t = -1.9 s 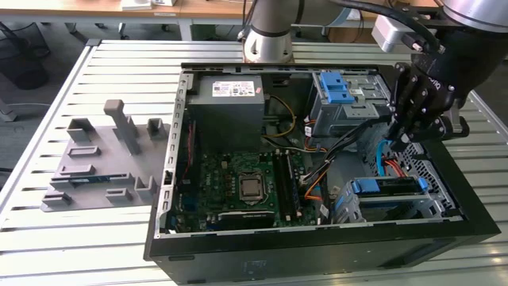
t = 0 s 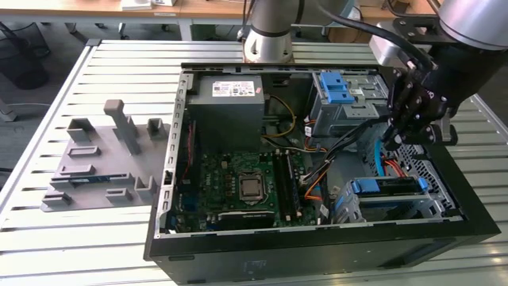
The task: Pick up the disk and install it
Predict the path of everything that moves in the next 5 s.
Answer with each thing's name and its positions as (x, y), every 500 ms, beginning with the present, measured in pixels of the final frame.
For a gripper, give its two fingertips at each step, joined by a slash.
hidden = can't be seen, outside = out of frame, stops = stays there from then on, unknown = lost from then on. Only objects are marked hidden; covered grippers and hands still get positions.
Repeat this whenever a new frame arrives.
gripper: (390, 142)/(391, 145) (393, 152)/(394, 155) (393, 160)/(394, 163) (391, 161)/(393, 164) (392, 162)/(393, 166) (391, 167)/(393, 171) (392, 172)/(394, 175) stops

